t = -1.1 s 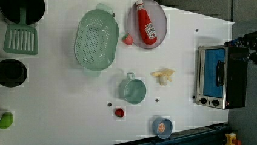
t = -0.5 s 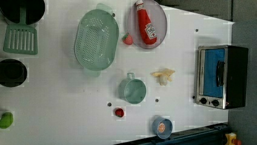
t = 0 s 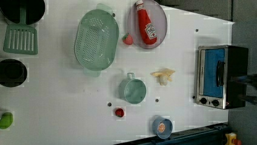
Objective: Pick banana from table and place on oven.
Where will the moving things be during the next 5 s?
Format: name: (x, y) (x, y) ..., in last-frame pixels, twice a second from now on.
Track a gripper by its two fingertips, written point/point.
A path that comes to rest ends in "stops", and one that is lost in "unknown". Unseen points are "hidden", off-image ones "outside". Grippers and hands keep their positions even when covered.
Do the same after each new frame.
peeled plush banana: (163, 76) (163, 76) (163, 76) (164, 76) (168, 73) (184, 70) (225, 70) (250, 76) (246, 82) (249, 75) (242, 72)
black robot gripper: (229, 80)/(238, 96) (181, 77)/(192, 90) (166, 74)/(176, 86) (160, 75)/(168, 84) (164, 74)/(170, 79) (179, 69)/(185, 75) (219, 68)/(226, 75) (245, 74)/(252, 79) (239, 82)/(247, 86) (243, 75)/(250, 79) (240, 70)/(247, 77)

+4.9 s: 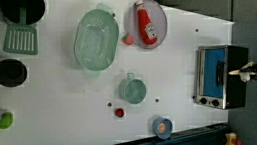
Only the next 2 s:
peeled plush banana: (244, 72) (237, 72) stops
black robot gripper: (239, 71)/(247, 76) (241, 68)/(249, 79) outside outside (242, 80)/(256, 93)

